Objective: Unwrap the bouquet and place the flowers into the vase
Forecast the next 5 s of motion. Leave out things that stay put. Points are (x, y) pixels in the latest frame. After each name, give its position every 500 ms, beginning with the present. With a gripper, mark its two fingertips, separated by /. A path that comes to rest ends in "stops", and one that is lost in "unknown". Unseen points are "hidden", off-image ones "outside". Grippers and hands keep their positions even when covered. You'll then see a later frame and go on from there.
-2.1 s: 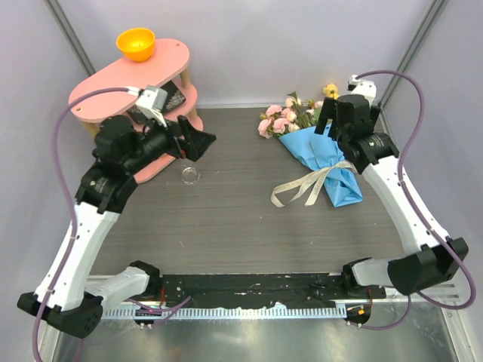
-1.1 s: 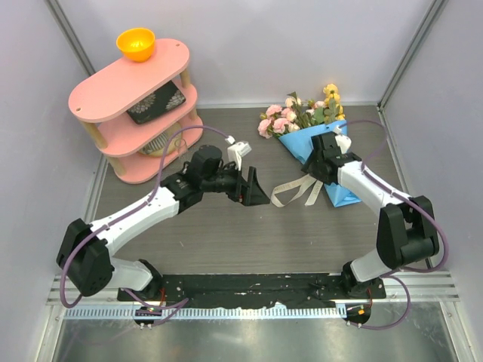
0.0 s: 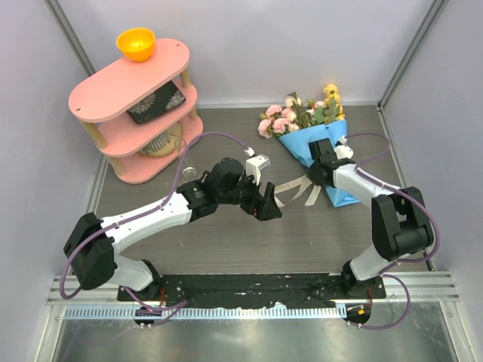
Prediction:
blue wrapping paper: (324, 157) (290, 164) (294, 170) (297, 168) stops
pink and yellow flowers: (308, 130) (297, 134) stops
cream ribbon: (313, 182) (286, 176) (296, 177) (300, 171) (320, 154) (359, 163) (373, 166) (371, 169) (325, 192) (329, 193) (329, 194)
robot's left gripper: (266, 204)/(281, 214) (268, 200)/(282, 210) (285, 195)/(291, 198) (287, 214)/(289, 214) (288, 214)/(290, 214) (293, 212)/(295, 213) (295, 211)/(298, 212) (296, 212)/(300, 214) (300, 185)/(306, 188) (276, 191)/(289, 195) (278, 193)/(279, 194)
robot's right gripper: (312, 177)/(312, 177) (303, 155)/(303, 155) (302, 149)/(302, 149) (314, 122)/(314, 122) (377, 94)/(377, 94) (465, 135)/(465, 135) outside outside (382, 128)/(382, 128) (402, 178)/(403, 180) (356, 148)/(370, 161)

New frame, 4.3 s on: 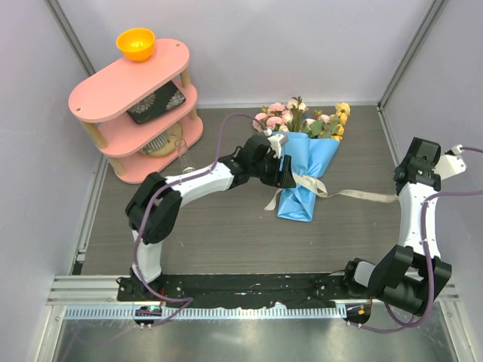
cream ribbon: (329, 192) (330, 195) (328, 191) (326, 187) (322, 188) (322, 194) (327, 210) (329, 215) stops
robot's left gripper: (284, 182)/(296, 185) (276, 193)/(280, 195) (283, 185)/(283, 185) (287, 159)/(288, 159) (248, 160)/(248, 160) (266, 226)/(266, 226) (305, 234)/(307, 253) (283, 190)/(288, 193) (287, 200)/(289, 201) (289, 200)/(291, 201) (291, 202)/(293, 203)
robot's right gripper: (406, 181)/(406, 181) (376, 157)/(386, 169) (307, 158)/(322, 166) (305, 182)/(307, 183) (301, 165)/(317, 171) (302, 172)/(310, 176) (307, 169)/(315, 172) (303, 185)/(305, 186) (306, 182)/(310, 184) (298, 176)/(303, 179) (300, 176)/(305, 180)

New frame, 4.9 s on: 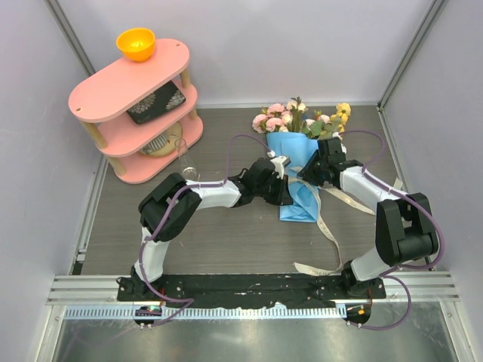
robot's left gripper: (291, 202)/(293, 203) (292, 203)/(294, 204) (292, 204)/(294, 205) (292, 205)/(294, 205) (293, 203)/(299, 205) (290, 196)/(298, 199) (288, 190)/(301, 192) (287, 192)/(293, 193) stops

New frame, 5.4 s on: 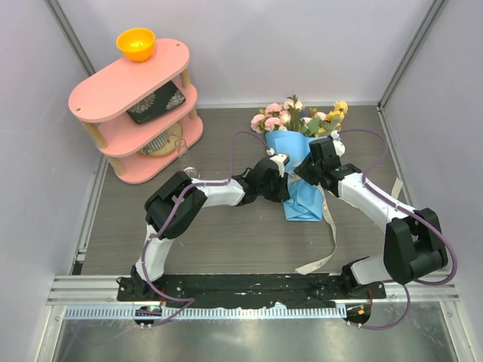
cream ribbon: (331, 212) (331, 212) (332, 212) (332, 211) (334, 203) (337, 177) (351, 120) (412, 139) (415, 192) (334, 209) (285, 242)
robot's left gripper: (285, 196)/(289, 197) (285, 197)/(289, 198) (285, 197)/(289, 198) (286, 198)/(289, 199) (286, 198)/(289, 199) (286, 198)/(289, 199) (290, 198)/(294, 199) (294, 198)/(297, 199) (291, 197)/(300, 200) (272, 191)/(281, 198) (217, 190)/(229, 200)
robot's right gripper: (296, 171)/(300, 174) (291, 177)/(297, 182) (292, 177)/(295, 179) (293, 174)/(294, 175) (294, 162)/(294, 162) (307, 135)/(307, 135) (393, 42)/(393, 42) outside outside (302, 158)/(302, 158) (225, 246)/(225, 246)

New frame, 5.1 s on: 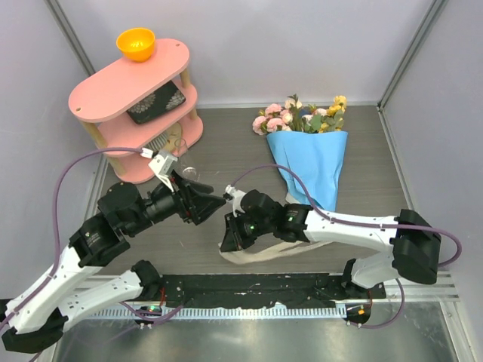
cream ribbon: (281, 245) (278, 253) (277, 255) (277, 255) (277, 255) (276, 255) (267, 255) (259, 257) (248, 257) (236, 252) (233, 246)
robot's left gripper: (215, 189)/(228, 199) (234, 211)/(249, 216) (248, 234)/(260, 237) (250, 233)/(260, 236) (250, 232)/(259, 235) (250, 231)/(259, 234) (244, 223)/(253, 226) (226, 216)/(238, 219) (232, 224)/(245, 227) (226, 224)/(241, 228) (229, 221)/(246, 229)
robot's right gripper: (223, 247)/(224, 246) (283, 207)/(302, 210) (289, 207)/(309, 208) (288, 212)/(302, 210) (283, 205)/(303, 202) (290, 207)/(298, 206) (259, 222)/(259, 222) (252, 254)/(263, 249) (282, 264)/(297, 262) (247, 235)/(262, 233) (268, 226)/(286, 224)

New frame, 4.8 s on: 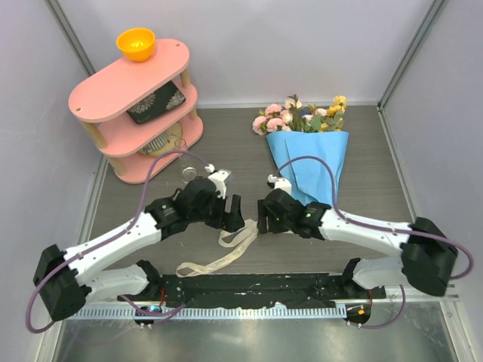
cream ribbon: (232, 247) (235, 244) (229, 239) (212, 233) (179, 219) (147, 215) (128, 214) (149, 220) stops
robot's left gripper: (223, 216)/(243, 223) (237, 234)/(250, 243) (240, 233)/(244, 238) (211, 223)/(211, 223) (140, 194)/(140, 194) (92, 188)/(93, 188) (45, 182)/(45, 182) (120, 188)/(121, 187) (99, 205)/(124, 183) (177, 175)/(197, 177) (213, 188)/(227, 199)
robot's right gripper: (259, 226)/(276, 223) (279, 228)/(298, 227) (282, 228)/(301, 227) (283, 228)/(302, 227) (282, 228)/(302, 227) (282, 225)/(302, 223) (281, 225)/(301, 223) (282, 225)/(301, 223) (281, 220)/(301, 219) (302, 194)/(322, 195) (335, 183)/(357, 186)

